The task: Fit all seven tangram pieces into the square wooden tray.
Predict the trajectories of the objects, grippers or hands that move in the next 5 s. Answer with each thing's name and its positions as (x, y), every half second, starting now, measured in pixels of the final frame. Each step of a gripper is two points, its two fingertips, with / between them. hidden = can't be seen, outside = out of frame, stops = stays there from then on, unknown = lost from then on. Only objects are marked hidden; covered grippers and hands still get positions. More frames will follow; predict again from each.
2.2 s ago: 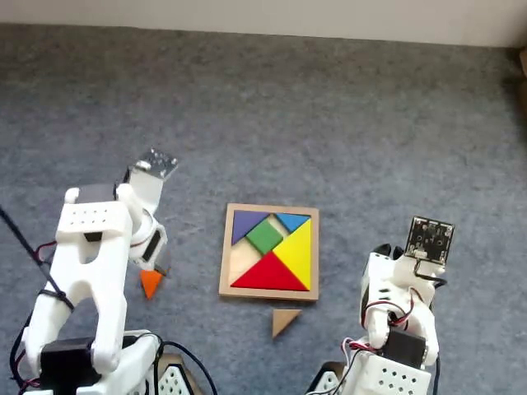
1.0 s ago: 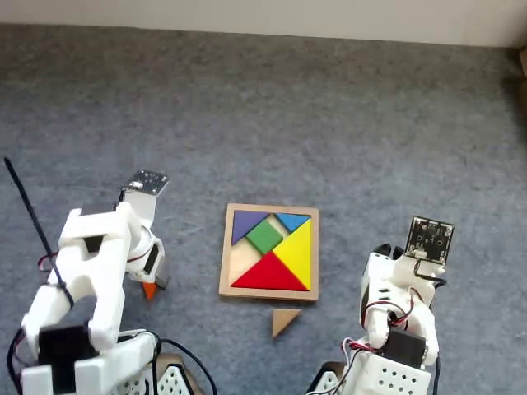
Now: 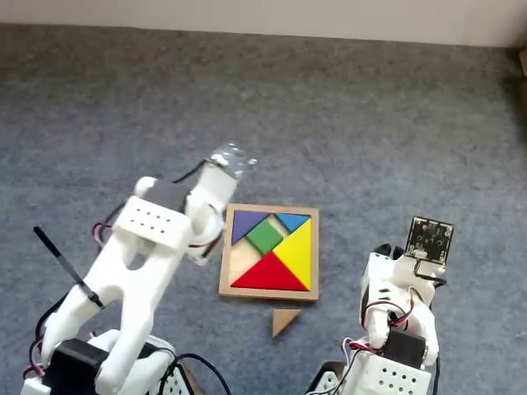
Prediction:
orange parallelogram piece: hidden hidden (267, 252) (269, 259) hidden (284, 277) (284, 293) (285, 303) (283, 300) (263, 282) (244, 263)
left gripper: (189, 250)/(204, 262) (227, 251)/(240, 264) (259, 252)/(269, 267) (261, 255)/(267, 272) (270, 267)/(275, 284) (269, 272)/(276, 288) (272, 278)/(280, 293) (278, 290)/(286, 305) (275, 296)/(284, 311) (257, 280)/(269, 294) (239, 265)/(254, 277)

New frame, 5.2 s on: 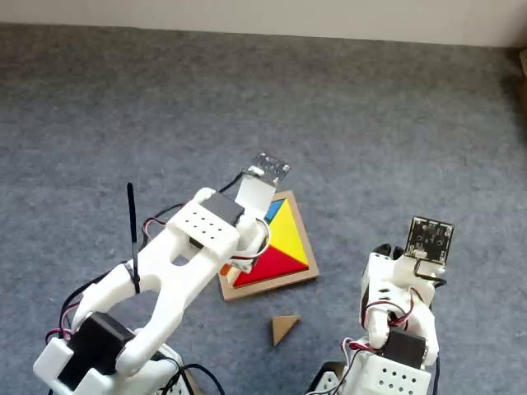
orange parallelogram piece: (236, 256) (239, 265) (240, 265) (238, 267) (238, 267) (237, 267) (233, 261) (227, 256) (214, 253) (194, 249) (192, 246)
left gripper: (231, 259)/(248, 270) (226, 255)/(254, 265) (221, 259)/(249, 272) (224, 268)/(251, 283) (223, 262)/(250, 277) (223, 256)/(250, 271) (210, 242)/(239, 261) (200, 242)/(230, 257) (186, 247)/(217, 262) (174, 242)/(205, 253) (168, 240)/(201, 249)

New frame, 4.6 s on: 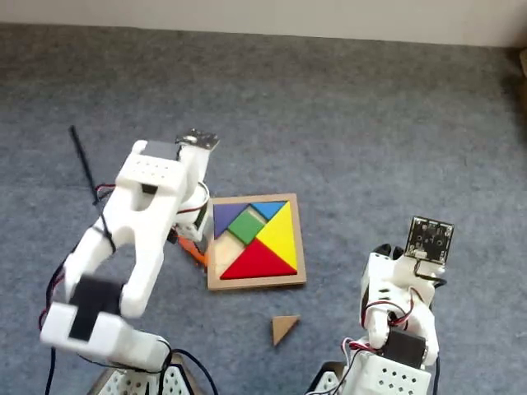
left gripper: (172, 241)/(203, 252) (167, 239)/(200, 248) (171, 244)/(206, 245) (165, 244)/(200, 242) (166, 245)/(200, 242) (166, 241)/(200, 237) (144, 229)/(176, 224) (114, 232)/(146, 223) (102, 256)/(134, 247) stops
right gripper: (387, 245)/(398, 247) (387, 245)/(398, 247) (387, 245)/(398, 247) (387, 245)/(398, 247) (387, 245)/(398, 247) (387, 245)/(398, 247) (375, 242)/(386, 243) (342, 251)/(354, 249) (302, 284)/(316, 277) (278, 316)/(301, 305) (262, 330)/(291, 316)

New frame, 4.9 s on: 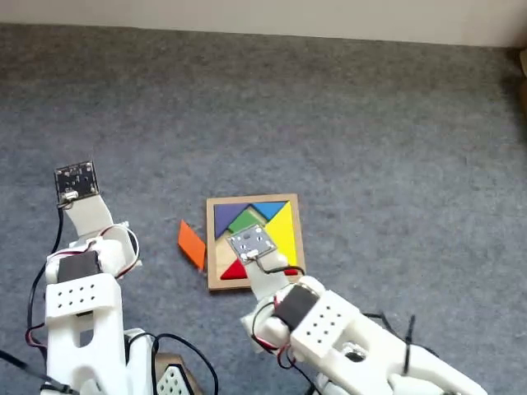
right gripper: (261, 328)/(290, 314) (266, 342)/(295, 328) (270, 325)/(298, 313) (270, 301)/(300, 294) (279, 267)/(307, 259) (256, 274)/(282, 261) (252, 280)/(277, 264) (264, 311)/(281, 289) (271, 331)/(284, 306) (274, 339)/(286, 314) (270, 333)/(284, 311)

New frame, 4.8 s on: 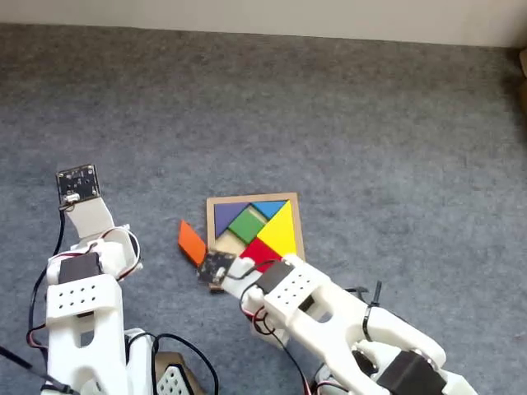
right gripper: (274, 338)/(286, 314) (264, 326)/(282, 306) (254, 317)/(278, 301) (253, 319)/(276, 303) (244, 322)/(266, 302) (245, 329)/(266, 309) (243, 332)/(265, 313) (240, 335)/(262, 316) (238, 332)/(261, 314) (237, 329)/(259, 311) (236, 326)/(258, 308)

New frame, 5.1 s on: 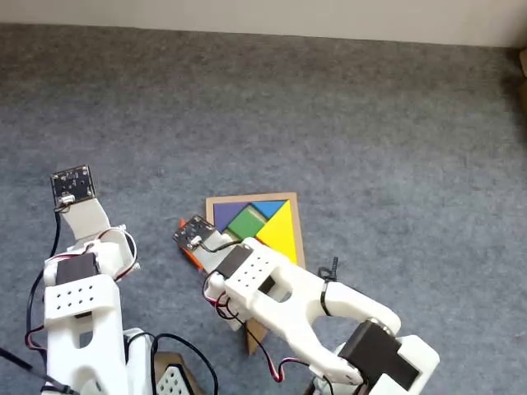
small brown triangle piece: (254, 332) (254, 332) (254, 332) (254, 332) (254, 332) (254, 332) (254, 332) (254, 332) (254, 332) (250, 312) (241, 286)
right gripper: (236, 325)/(258, 307) (234, 304)/(259, 289) (235, 290)/(262, 278) (242, 301)/(272, 297) (237, 308)/(268, 308) (237, 320)/(268, 320) (234, 332)/(264, 332) (238, 332)/(263, 332) (242, 333)/(263, 333) (239, 312)/(258, 312) (232, 283)/(250, 282)

